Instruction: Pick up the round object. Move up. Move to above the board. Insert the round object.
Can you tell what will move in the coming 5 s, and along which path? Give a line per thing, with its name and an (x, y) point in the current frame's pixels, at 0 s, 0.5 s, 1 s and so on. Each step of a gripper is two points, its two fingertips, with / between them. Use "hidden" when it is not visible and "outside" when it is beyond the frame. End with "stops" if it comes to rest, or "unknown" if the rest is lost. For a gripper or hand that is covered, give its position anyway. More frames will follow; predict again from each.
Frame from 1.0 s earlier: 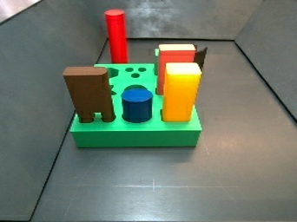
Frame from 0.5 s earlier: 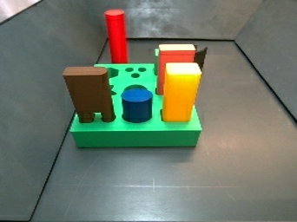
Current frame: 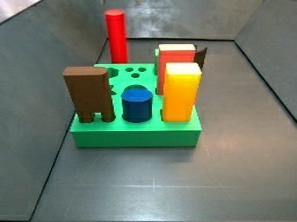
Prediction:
red cylinder peg: (117, 38) (117, 38) (117, 38) (117, 38) (117, 38) (119, 33) (119, 26) (118, 12) (116, 0) (115, 0) hidden
gripper: (137, 4)/(107, 5) (128, 13)/(99, 13) (131, 20)/(102, 20) (131, 30)/(103, 30) (124, 29)/(112, 29) (127, 26)/(114, 26) (126, 15)/(113, 16) (125, 1)/(111, 1) outside outside outside

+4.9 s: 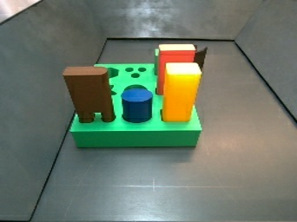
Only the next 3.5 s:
red cylinder peg: hidden hidden (130, 0) (135, 5) (144, 13) (142, 28) (137, 45) (134, 55)
gripper: outside outside outside outside outside (148, 24)/(126, 22) (141, 44)/(121, 43) (145, 55)/(126, 53)

